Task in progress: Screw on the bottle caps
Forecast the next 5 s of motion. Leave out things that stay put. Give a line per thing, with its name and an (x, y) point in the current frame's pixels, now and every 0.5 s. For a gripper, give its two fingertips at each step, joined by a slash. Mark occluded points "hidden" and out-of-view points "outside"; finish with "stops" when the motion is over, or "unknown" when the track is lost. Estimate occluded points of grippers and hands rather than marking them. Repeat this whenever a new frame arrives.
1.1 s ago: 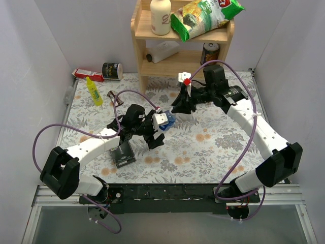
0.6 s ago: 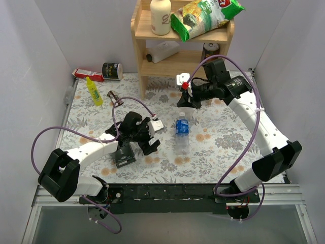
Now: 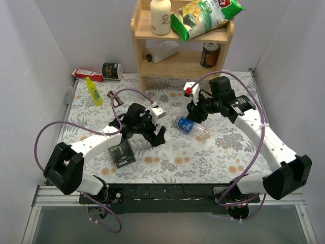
clear bottle with blue label: (191, 128) (192, 126) (193, 127) (193, 127) (192, 135) (183, 140) (181, 142) (178, 137) (172, 129) (162, 123) (161, 122)
unlabelled clear bottle with blue cap: hidden (187, 106) (188, 105) (190, 99) (188, 102) stops
robot's left gripper: (156, 130)/(165, 141) (145, 130)/(157, 140) (146, 130)/(157, 140) (147, 131)/(158, 141) (150, 132)/(160, 142) (153, 132)/(160, 137) (159, 134)/(162, 137) (161, 135)/(162, 136) (163, 120)/(164, 122) (150, 102)/(153, 106) (158, 108)/(159, 113)
robot's right gripper: (186, 118)/(188, 112) (193, 133)/(197, 120) (197, 135)/(200, 122) (200, 132)/(201, 125) (199, 139)/(200, 133) (191, 146)/(191, 140) (189, 148)/(189, 141) (188, 147)/(188, 141) (190, 151)/(190, 136) (196, 158)/(199, 144) (196, 159)/(199, 145)

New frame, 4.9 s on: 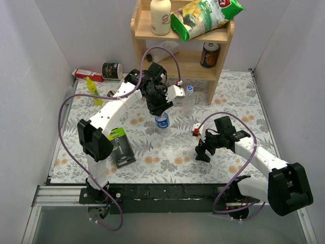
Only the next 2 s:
clear bottle with blue label: (162, 123) (158, 118) (159, 117) (160, 116) (160, 115)
robot's left gripper: (158, 110)/(159, 115) (155, 106)/(156, 111) (156, 105)/(157, 112) (155, 100)/(158, 112) (138, 105)/(144, 120)
robot's right gripper: (195, 158)/(199, 144) (196, 158)/(200, 144) (196, 157)/(200, 144) (196, 157)/(200, 143) (196, 152)/(203, 139)

